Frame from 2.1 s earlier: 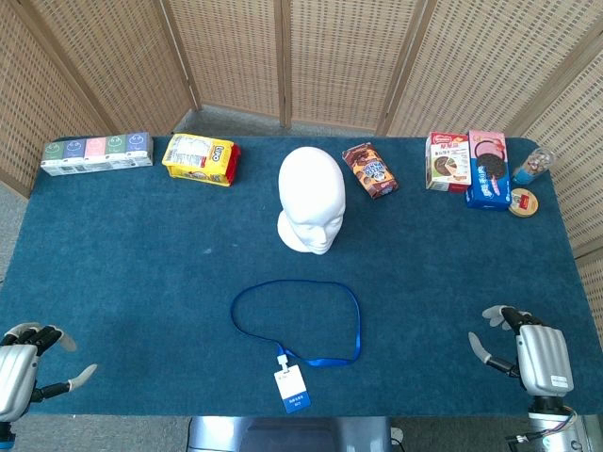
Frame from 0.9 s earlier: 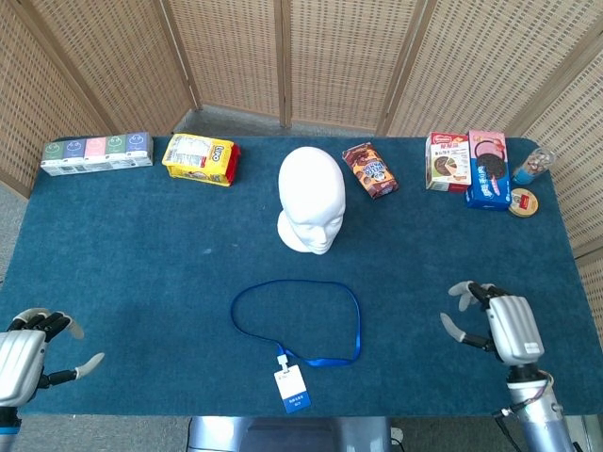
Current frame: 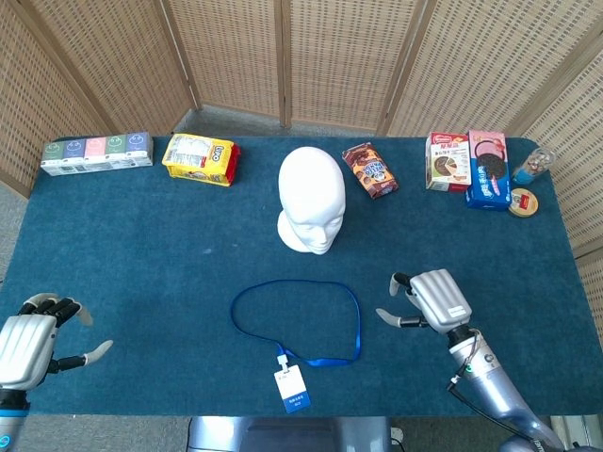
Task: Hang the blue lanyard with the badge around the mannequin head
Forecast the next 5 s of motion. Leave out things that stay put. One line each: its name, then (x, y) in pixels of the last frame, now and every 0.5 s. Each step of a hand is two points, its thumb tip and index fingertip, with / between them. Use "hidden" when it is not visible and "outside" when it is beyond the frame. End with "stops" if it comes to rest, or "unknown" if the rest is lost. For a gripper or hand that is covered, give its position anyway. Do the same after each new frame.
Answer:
left robot hand: (111, 342)/(90, 324) (111, 337)/(90, 318) (113, 336)/(92, 315) (115, 336)/(94, 315) (118, 333)/(98, 310) stops
right robot hand: (377, 310)/(392, 294) (376, 316)/(377, 300) (362, 315)/(359, 301) (357, 311)/(348, 299) (357, 312)/(346, 300) (356, 312)/(343, 302) (353, 312)/(341, 304) (356, 311)/(345, 304) stops

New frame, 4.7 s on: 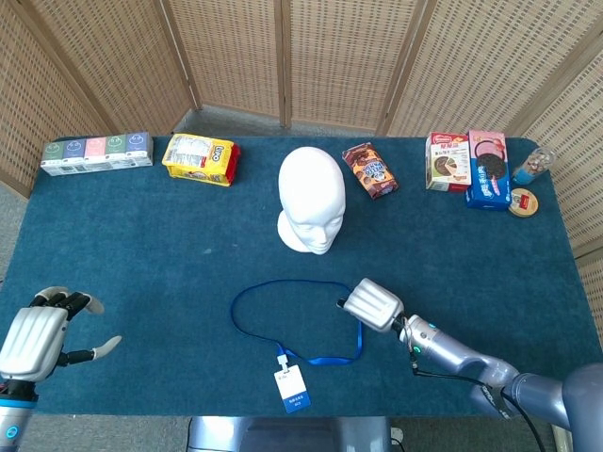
left robot hand: (121, 337)/(102, 313) (118, 338)/(100, 313) (115, 339)/(98, 314) (118, 339)/(100, 313) (127, 339)/(110, 312) (146, 334)/(135, 303) (175, 331)/(177, 302) (201, 330)/(205, 310) (209, 325)/(214, 309) (219, 321)/(226, 306) (226, 318)/(236, 305)
right robot hand: (356, 313)/(348, 308) (353, 313)/(345, 309) (349, 314)/(342, 309) (346, 314)/(340, 309) (343, 314)/(337, 309) (343, 313)/(337, 309) (344, 311)/(339, 306) stops

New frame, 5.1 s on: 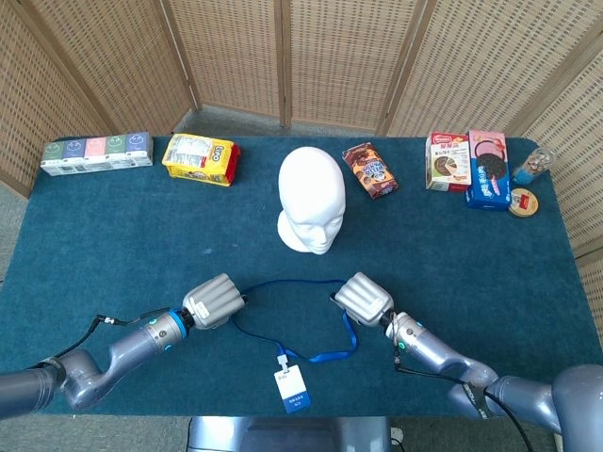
blue lanyard with badge: (295, 344) (295, 344) (295, 344) (295, 344) (295, 343) (295, 343) (295, 339) (290, 331) (289, 297) (291, 264) (289, 250)
left robot hand: (227, 317)/(237, 305) (232, 318)/(240, 307) (236, 318)/(242, 308) (237, 316)/(242, 308) (237, 314)/(242, 306) (235, 312)/(239, 303) (235, 307)/(241, 297) (240, 295)/(243, 287) (240, 276)/(241, 268) (239, 259)/(238, 251) (236, 240)/(234, 231)
right robot hand: (344, 308)/(338, 302) (345, 308)/(339, 301) (346, 308)/(340, 301) (346, 307)/(341, 301) (347, 307)/(341, 301) (345, 305)/(340, 300) (346, 300)/(343, 297) (351, 291)/(347, 286) (358, 269)/(354, 264) (365, 245)/(361, 239) (366, 226)/(362, 219)

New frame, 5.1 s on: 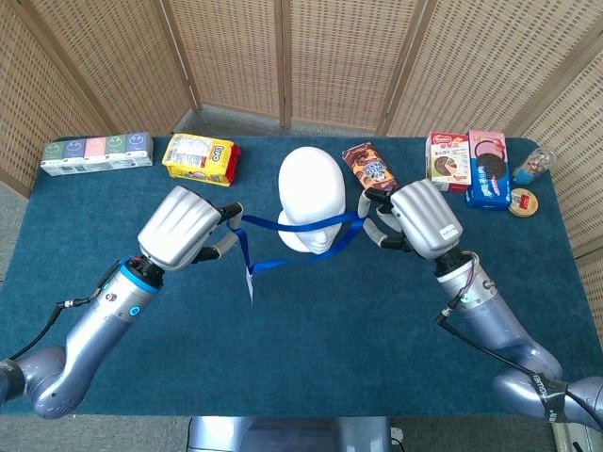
blue lanyard with badge: (288, 248) (289, 218) (285, 203) (284, 188) (284, 177) (285, 176) (287, 181) (288, 189) (292, 188) (295, 189) (301, 188)
left robot hand: (236, 235)/(233, 227) (234, 213)/(230, 204) (233, 189)/(228, 182) (235, 174)/(230, 167) (235, 163)/(230, 157) (236, 162)/(232, 155) (240, 171)/(236, 164) (239, 182)/(236, 175) (238, 185)/(235, 178) (237, 189)/(233, 182) (243, 192)/(240, 186)
right robot hand: (366, 222)/(362, 216) (363, 193)/(359, 186) (353, 168)/(349, 161) (345, 149)/(341, 143) (345, 137)/(341, 130) (349, 132)/(346, 126) (355, 137)/(352, 131) (357, 144)/(354, 139) (367, 147)/(364, 141) (379, 152)/(376, 146) (384, 158)/(383, 153)

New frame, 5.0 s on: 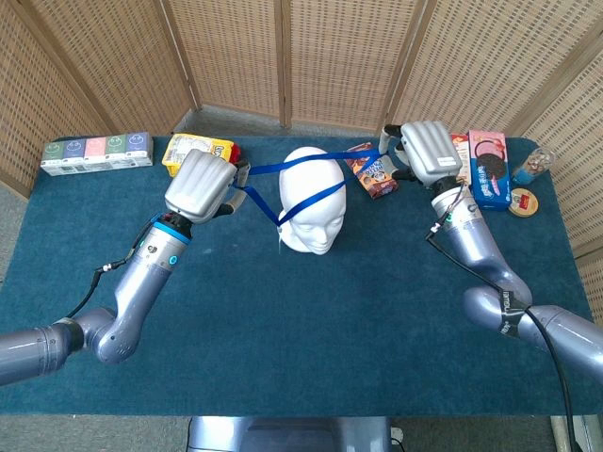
blue lanyard with badge: (301, 188) (301, 194) (296, 199) (294, 200) (296, 199) (298, 202) (277, 205) (275, 235) stops
left robot hand: (243, 192)/(240, 186) (251, 194)/(248, 186) (246, 194)/(243, 187) (243, 194)/(239, 187) (247, 198)/(240, 191) (248, 203)/(240, 195) (241, 204)/(235, 193) (238, 210)/(234, 189) (229, 215)/(222, 192) (206, 229)/(194, 206) (161, 264)/(145, 240)
right robot hand: (384, 158)/(383, 153) (380, 167)/(377, 161) (372, 171)/(369, 166) (369, 169)/(367, 164) (370, 169)/(367, 162) (373, 173)/(376, 169) (372, 177)/(375, 171) (372, 178)/(378, 173) (378, 177)/(384, 173) (392, 184)/(400, 181) (420, 214)/(429, 212)

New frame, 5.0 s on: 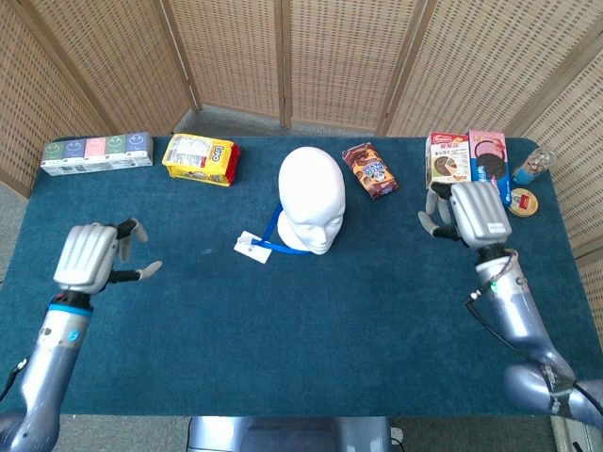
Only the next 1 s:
left robot hand: (161, 264)/(145, 240) (120, 314)/(102, 291) (95, 350)/(76, 331)
right robot hand: (420, 214)/(429, 212) (447, 255)/(457, 255) (481, 290)/(492, 292)

